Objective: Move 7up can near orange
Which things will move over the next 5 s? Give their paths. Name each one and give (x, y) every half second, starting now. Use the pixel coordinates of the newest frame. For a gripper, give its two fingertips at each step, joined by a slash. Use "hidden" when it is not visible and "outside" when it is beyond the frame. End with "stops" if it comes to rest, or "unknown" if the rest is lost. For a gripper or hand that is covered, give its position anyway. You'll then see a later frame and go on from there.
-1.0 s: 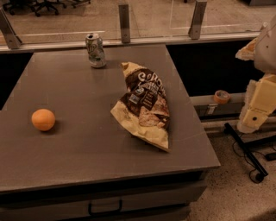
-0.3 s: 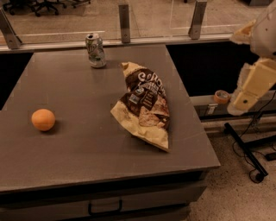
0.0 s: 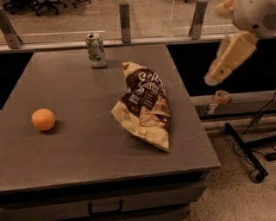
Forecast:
robot gripper: (210, 81)/(215, 10) (181, 54)/(191, 0) (162, 46)/(172, 0) (155, 51)/(165, 6) (135, 58)/(151, 23) (119, 62)/(135, 32) (109, 64)/(122, 37) (101, 64)/(113, 40) (92, 61)/(104, 41) (89, 58)/(98, 42) (86, 57)/(94, 42)

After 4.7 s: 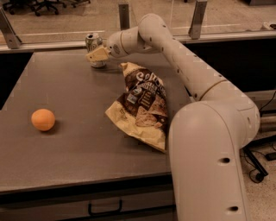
7up can: (96, 50) (94, 50) (92, 49) (88, 50) (74, 61) (62, 73) (52, 81) (43, 88) stops
robot gripper: (88, 57)/(96, 43) (86, 57)/(94, 42) (84, 56)/(91, 42) (81, 57)/(88, 43) (66, 68)/(73, 52) (54, 81)/(62, 64) (46, 91)/(53, 71) (39, 99)/(45, 75) (39, 102)/(38, 74) (45, 99)/(36, 68) (53, 94)/(44, 60)

